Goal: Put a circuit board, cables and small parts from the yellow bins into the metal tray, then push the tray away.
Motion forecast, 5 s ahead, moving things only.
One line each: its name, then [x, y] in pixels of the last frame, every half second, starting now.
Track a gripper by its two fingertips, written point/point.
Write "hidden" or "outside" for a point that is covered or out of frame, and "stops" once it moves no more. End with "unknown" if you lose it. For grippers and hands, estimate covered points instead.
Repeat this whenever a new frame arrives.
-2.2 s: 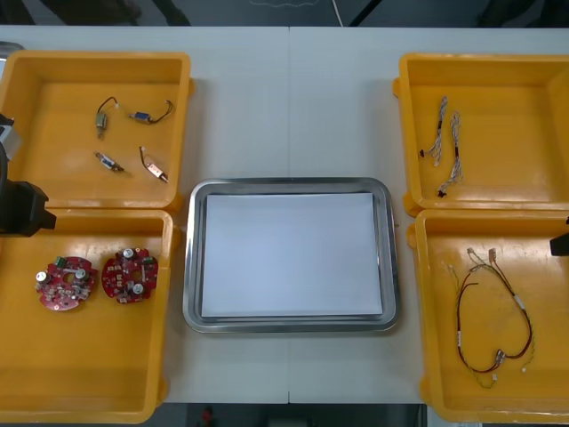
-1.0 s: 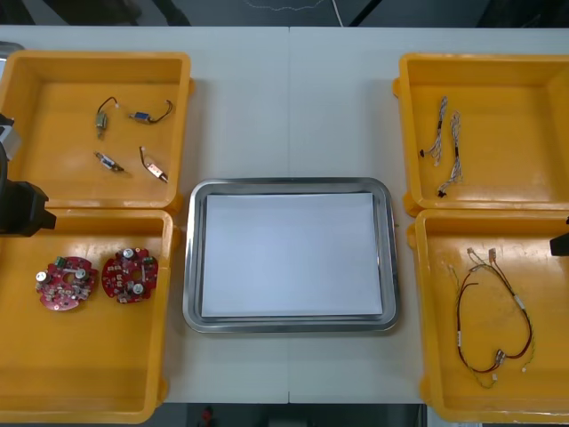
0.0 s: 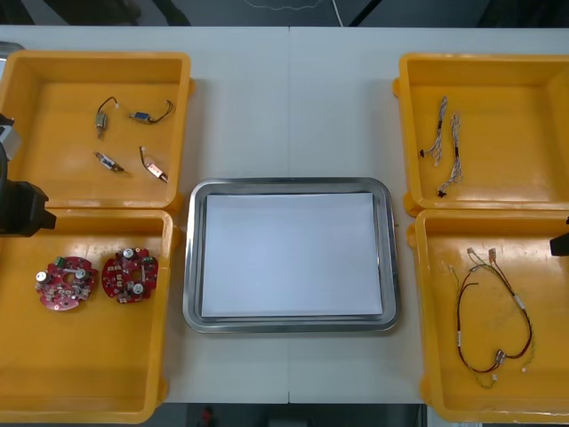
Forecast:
round red circuit board: [67, 284] [67, 284] [67, 284] [67, 284] [67, 284] [67, 284] [67, 284] [55, 282] [36, 278] [82, 246] [135, 252]
red and black wire harness: [512, 308] [512, 308] [512, 308] [512, 308] [512, 308] [512, 308] [512, 308] [515, 307] [519, 306] [548, 293] [547, 277]
robot's left gripper: [51, 225]/[17, 225] [51, 225]/[17, 225] [49, 241]/[15, 242] [68, 260]/[36, 260] [83, 264]/[53, 263] [92, 272]/[63, 270] [99, 275]/[71, 273] [89, 274]/[80, 273] [65, 268]/[55, 267] [102, 237]/[92, 234] [185, 238]/[175, 235]
robot's right gripper: [552, 249]/outside [552, 249]/outside [555, 256]/outside [553, 272]/outside [535, 287]/[564, 283] [513, 303]/[540, 299] [508, 306]/[534, 301] [516, 308]/[524, 307] [527, 307]/[528, 306] [567, 291]/outside outside

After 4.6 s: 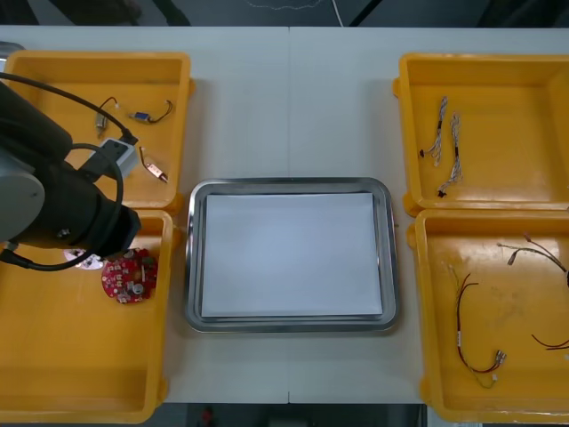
round red circuit board: [91, 239] [146, 255] [200, 271] [224, 279] [228, 282] [231, 285] stops
red and black wire harness: [554, 290] [545, 273] [536, 257] [531, 250] [529, 249] [527, 249] [467, 252] [392, 255] [353, 270] [342, 283] [332, 286]
robot's left gripper: [121, 236]/[111, 232] [199, 243]/[190, 240] [236, 270]/[227, 266] [247, 279]/[239, 275] [261, 283]/[242, 276] [260, 277]/[232, 268] [229, 211]/[197, 209] [158, 164]/[126, 170] [115, 136]/[84, 149] [104, 120]/[75, 129] [109, 118]/[83, 125]
robot's right gripper: outside outside [556, 247]/[556, 247] [536, 240]/[537, 239] [535, 241]/[536, 240] [535, 240]/[536, 240] [490, 233]/[491, 232] [393, 240]/[394, 239] [367, 254]/[367, 253] [346, 274]/[346, 273] [335, 279]/[335, 278]

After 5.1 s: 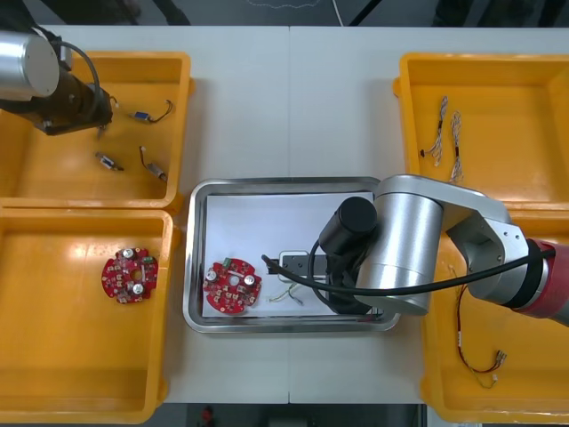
small solenoid with lead: [103, 118] [103, 118] [103, 118] [83, 113] [90, 105] [159, 130] hidden hidden hidden hidden [207, 218]
robot's left gripper: [109, 121]/[84, 126] [117, 127]/[92, 128] [110, 127]/[103, 127] [86, 126]/[79, 126] [94, 118]/[86, 117] [164, 139]/[155, 140] [207, 199]/[198, 198] [217, 217]/[210, 216] [227, 224]/[213, 221] [236, 223]/[209, 220] [229, 207]/[198, 205]
robot's right gripper: [336, 279]/[336, 279] [337, 286]/[337, 257] [338, 267]/[341, 237] [360, 197]/[373, 166] [440, 140]/[461, 111] [512, 115]/[544, 99] [523, 136]/[556, 128] [480, 134]/[511, 133] [455, 149]/[483, 148] [445, 163]/[471, 163] [447, 163]/[462, 163]

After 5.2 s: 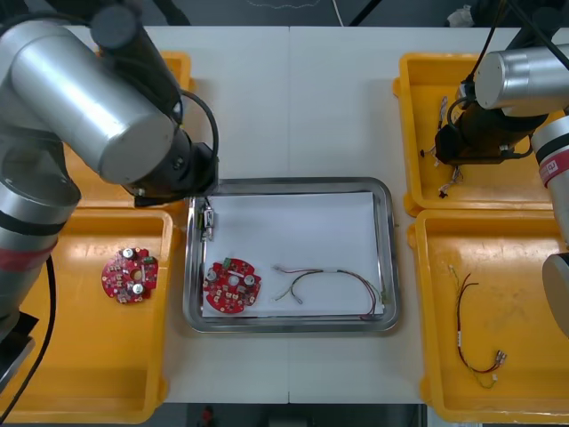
small silver and blue solenoid: hidden hidden [108, 162] [108, 162] [105, 164] [102, 157] [100, 143] [114, 145] [125, 154] [139, 162] hidden
twisted white cable bundle: [454, 155] [475, 147] [481, 128] [458, 104] [394, 142] [352, 184] [331, 218] [330, 230] stops
robot's left gripper: [206, 187]/[174, 189] [132, 136]/[102, 149] [117, 144]/[92, 159] [125, 158]/[102, 172] [115, 165]/[103, 172] [104, 168]/[96, 172] [110, 143]/[100, 146] [128, 140]/[117, 142] [135, 150]/[124, 151] [163, 166]/[152, 167] [234, 204]/[224, 204]
robot's right gripper: [453, 164]/[454, 164] [466, 163]/[466, 163] [489, 130]/[490, 130] [459, 107]/[459, 106] [399, 138]/[400, 138] [346, 194]/[346, 194] [335, 211]/[335, 211] [333, 236]/[332, 209] [340, 236]/[340, 207] [346, 177]/[358, 146] [406, 135]/[434, 115]

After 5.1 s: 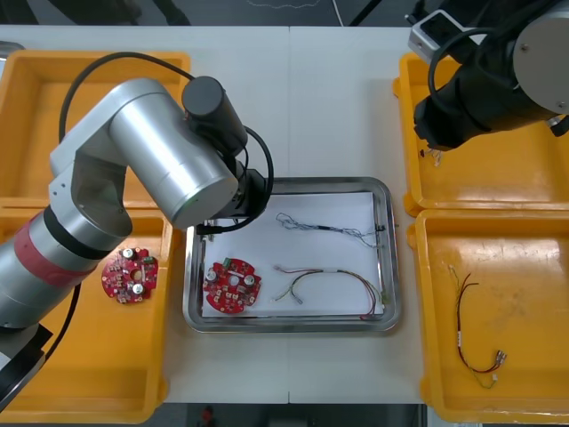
robot's left gripper: [243, 205]/[233, 205] [258, 225]/[249, 225] [268, 228]/[241, 227] [236, 196]/[204, 200] [141, 147]/[108, 153] [73, 165]/[39, 168] [63, 205]/[31, 205] [56, 232]/[24, 231] [41, 220]/[7, 218] [36, 208]/[2, 206] [34, 209]/[0, 207]
robot's right gripper: [421, 133]/[450, 114] [493, 148]/[527, 141] [542, 190]/outside [549, 252]/outside [552, 254]/outside [525, 244]/[559, 241] [440, 238]/[465, 223] [357, 275]/[373, 247] [309, 311]/[314, 279] [299, 334]/[302, 303] [295, 343]/[297, 312]

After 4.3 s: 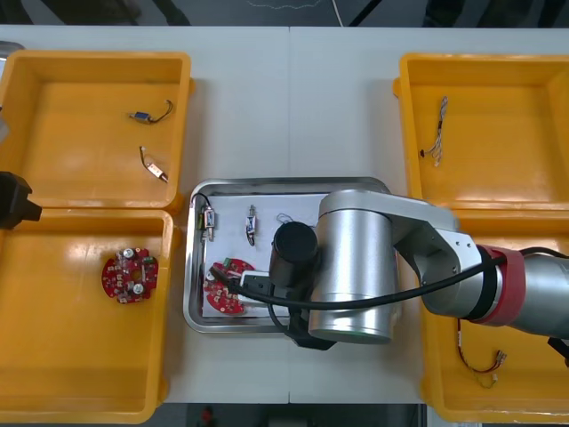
round red circuit board: [232, 286] [232, 286] [232, 286] [232, 274] [231, 254] [231, 232] [234, 208] [237, 184] [240, 162] [241, 142] [243, 124]
red and black wire harness: hidden hidden [332, 285] [331, 274] [329, 255] [328, 234] [329, 211] [330, 187] [331, 163] [330, 141] [329, 126]
small solenoid with lead: [207, 218] [207, 218] [207, 218] [208, 207] [210, 189] [212, 170] [217, 149] [221, 128] [223, 108] [222, 91] [227, 73]
small silver and blue solenoid: [251, 226] [251, 226] [251, 226] [251, 215] [251, 197] [253, 178] [257, 157] [260, 135] [262, 114] [260, 99] hidden
twisted white cable bundle: [330, 230] [330, 230] [330, 230] [329, 220] [329, 204] [328, 194] hidden hidden hidden [327, 98] [330, 85]
metal tray with white liner: [292, 254] [292, 254] [292, 254] [291, 243] [290, 225] [290, 204] [293, 181] [295, 158] [297, 136] [296, 114] [298, 97]
robot's right gripper: [305, 327]/[309, 295] [295, 342]/[297, 310] [299, 341]/[300, 311] [293, 333]/[294, 322] [293, 308]/[293, 298] [294, 268]/[293, 261] [300, 246]/[300, 238] [304, 220]/[304, 212] [301, 197]/[301, 190] [302, 171]/[302, 164] [301, 156]/[301, 149]

